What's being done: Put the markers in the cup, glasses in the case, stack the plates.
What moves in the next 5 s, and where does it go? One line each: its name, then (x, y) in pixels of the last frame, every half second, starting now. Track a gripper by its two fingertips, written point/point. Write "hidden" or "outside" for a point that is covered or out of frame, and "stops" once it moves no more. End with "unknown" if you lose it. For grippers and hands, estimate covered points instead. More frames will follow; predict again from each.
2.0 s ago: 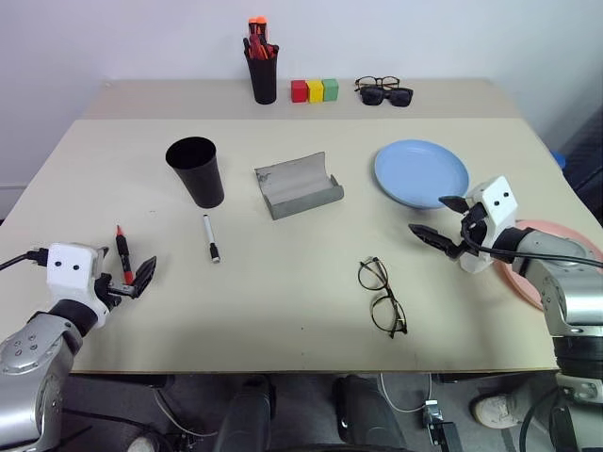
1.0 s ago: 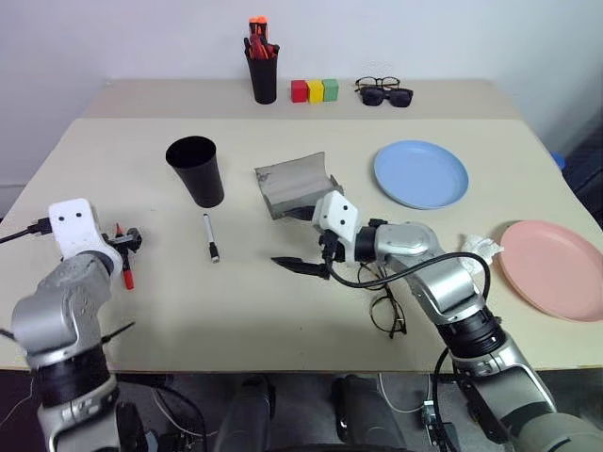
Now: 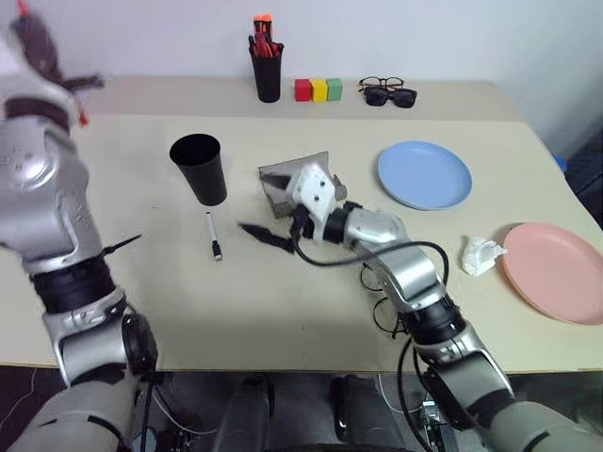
red and black marker: (53, 61) (175, 99) (176, 157) (182, 161) (179, 161) (186, 160) (193, 158) hidden hidden (181, 161) (183, 161)
white marker with black cap: (214, 236) (204, 239) (204, 239) (206, 238) (202, 239) (151, 183) (89, 102) hidden hidden (195, 165) (196, 164)
gray glasses case: (301, 186) (290, 186) (290, 186) (293, 186) (291, 186) (296, 186) (299, 186) (292, 186) (294, 186) (295, 188) (300, 208)
blue plate: (425, 175) (413, 171) (413, 171) (416, 172) (413, 171) (419, 173) (422, 174) (415, 172) stops
left gripper: (34, 13)/(15, 21) (179, 74)/(168, 74) (161, 77)/(107, 83) (182, 199)/(126, 194) (216, 239)/(179, 236) (150, 174)/(139, 174) (114, 105)/(96, 106) (177, 122)/(147, 125) (246, 145)/(215, 135) (308, 215)/(285, 197) (301, 229)/(292, 219)
right gripper: (238, 224)/(259, 177) (249, 190)/(279, 153) (249, 188)/(280, 150) (251, 193)/(280, 153) (244, 201)/(272, 160) (242, 201)/(271, 160) (239, 196)/(268, 155) (241, 187)/(273, 148) (273, 198)/(301, 158) (318, 224)/(342, 183) (341, 238)/(366, 203)

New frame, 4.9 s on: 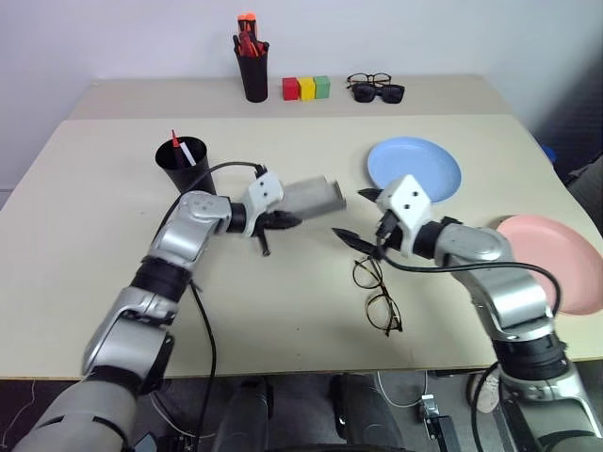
gray glasses case: (301, 200) (294, 239) (294, 239) (293, 239) (290, 240) (295, 241) (295, 242) (288, 251) (274, 282) (274, 282) (279, 282)
round thin-framed glasses: (378, 296) (382, 297) (383, 291) (366, 269) (289, 230) (294, 241) (295, 248) (289, 254) hidden hidden hidden
blue plate: (415, 171) (421, 173) (421, 173) (420, 173) (417, 172) (420, 173) (417, 172) (414, 170) (414, 170) (415, 171) (458, 156)
left gripper: (302, 220)/(292, 215) (295, 262)/(291, 235) (277, 274)/(268, 248) (254, 273)/(239, 249) (237, 259)/(220, 240) (261, 213)/(251, 203) (288, 191)/(283, 186) (296, 217)/(290, 211) (281, 259)/(277, 252) (280, 240)/(275, 234) (290, 230)/(286, 224)
right gripper: (332, 229)/(357, 191) (378, 277)/(402, 250) (382, 282)/(394, 268) (366, 265)/(370, 260) (288, 227)/(292, 218) (304, 245)/(306, 218) (323, 259)/(331, 224) (350, 251)/(367, 222) (371, 223)/(393, 200) (390, 204)/(402, 191) (431, 195)/(442, 183)

